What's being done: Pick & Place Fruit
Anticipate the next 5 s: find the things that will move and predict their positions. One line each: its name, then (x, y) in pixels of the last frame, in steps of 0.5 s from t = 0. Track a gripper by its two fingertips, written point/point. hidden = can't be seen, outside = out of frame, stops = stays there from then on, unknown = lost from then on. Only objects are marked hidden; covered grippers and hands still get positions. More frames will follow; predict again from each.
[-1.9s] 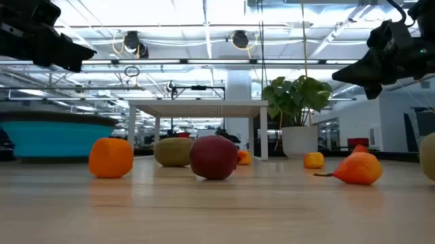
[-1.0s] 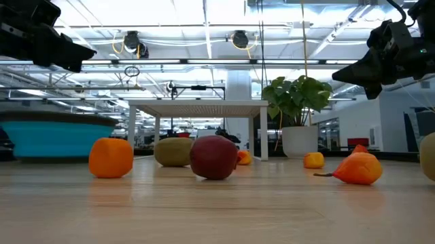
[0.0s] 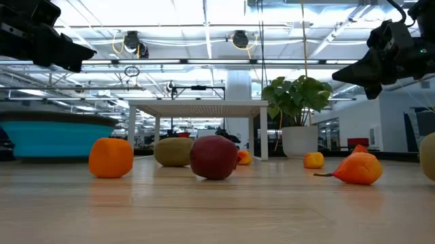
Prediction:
robot's left gripper: (94, 55)/(93, 54) (94, 55)/(93, 54) (94, 55)/(93, 54) (94, 54)/(92, 54) (95, 50)/(93, 50) outside (118, 41)/(117, 40) (100, 72)/(101, 71) (101, 67)/(101, 66) (100, 68)/(100, 67) (73, 92)/(74, 92)

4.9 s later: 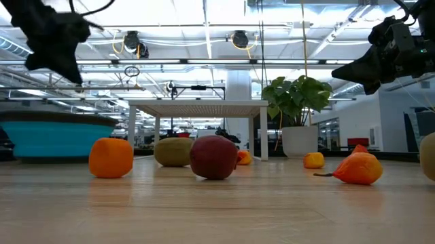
blue collapsible bowl: (57, 137) (57, 137) (57, 137) (57, 137) (57, 137) (57, 137) (57, 137) (57, 134) (60, 131) (69, 134) (63, 131)
robot's left gripper: (80, 86)/(81, 86) (64, 104)/(65, 104) (45, 112)/(46, 112) (45, 113)/(53, 114) (44, 113)/(66, 114) (42, 114)/(66, 115) (40, 119)/(63, 121) (36, 128)/(57, 131) (32, 134)/(52, 139) (31, 135)/(42, 138) (32, 136)/(34, 136)

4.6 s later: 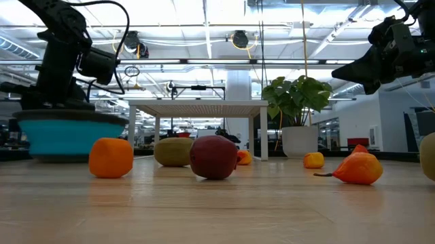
blue collapsible bowl: (71, 135) (61, 131) (52, 126) (42, 122) (56, 107) (70, 92) (89, 74) (115, 51) (144, 32) (178, 35) (182, 56)
robot's left gripper: (32, 136)/(40, 138) (32, 136)/(34, 136) (37, 126)/(39, 126) (26, 101)/(27, 101) (53, 88)/(53, 88) (68, 76)/(68, 76) (77, 66)/(77, 66) (94, 41)/(94, 41) (129, 26)/(129, 26) (156, 39)/(156, 38) (161, 59)/(161, 59)

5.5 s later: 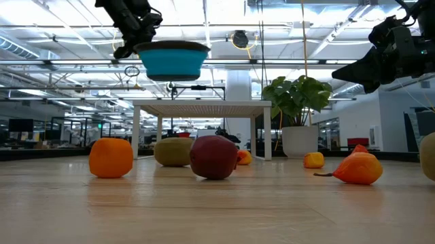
blue collapsible bowl: (173, 60) (168, 59) (173, 75) (173, 77) (174, 80) stops
robot's left gripper: (155, 63)/(155, 63) (151, 64)/(151, 64) (156, 79)/(157, 79) (159, 80)/(159, 80) (157, 82)/(159, 80) (154, 85)/(157, 82) (143, 79)/(152, 73) (125, 56)/(133, 50) (122, 36)/(124, 34) (128, 26)/(128, 26) (130, 12)/(130, 12)

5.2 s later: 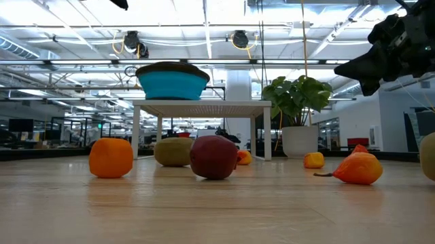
robot's left gripper: (126, 11)/(126, 11) (126, 32)/(126, 32) (120, 38)/(120, 38) (110, 49)/(110, 48) (104, 58)/(104, 58) stops
robot's right gripper: (335, 72)/(335, 72) (333, 56)/(333, 56) (327, 38)/(327, 38) (317, 14)/(317, 14) outside outside outside outside outside outside outside

